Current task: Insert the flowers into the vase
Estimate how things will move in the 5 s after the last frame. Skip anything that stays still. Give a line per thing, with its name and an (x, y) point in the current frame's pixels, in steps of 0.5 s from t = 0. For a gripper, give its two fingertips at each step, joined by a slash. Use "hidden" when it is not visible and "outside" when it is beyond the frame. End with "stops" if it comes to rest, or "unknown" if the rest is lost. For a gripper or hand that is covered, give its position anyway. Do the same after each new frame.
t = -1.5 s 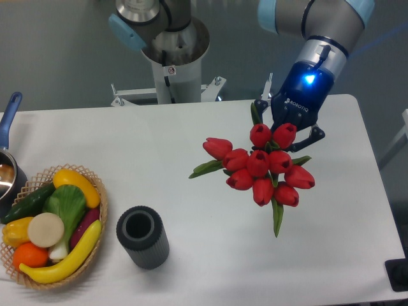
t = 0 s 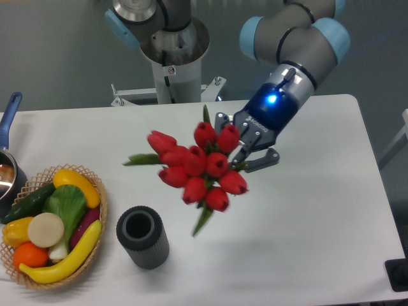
red tulip bouquet: (196, 168) (164, 153) (129, 152) (113, 163) (111, 183) (118, 200) (123, 211) (128, 217) (122, 214) (119, 209) (119, 208)
gripper: (216, 181)/(210, 176) (176, 166)/(171, 160) (136, 179)/(132, 172) (117, 187)/(114, 180) (119, 200)/(115, 193) (127, 216)/(123, 208) (131, 224)/(128, 216) (144, 233)/(131, 210) (163, 238)/(142, 202) (201, 225)/(174, 193) (264, 190)/(228, 168)

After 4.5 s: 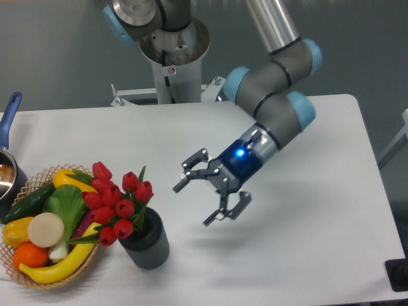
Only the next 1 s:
gripper: (201, 225)/(174, 193) (264, 190)/(228, 168) (326, 142)/(283, 132)

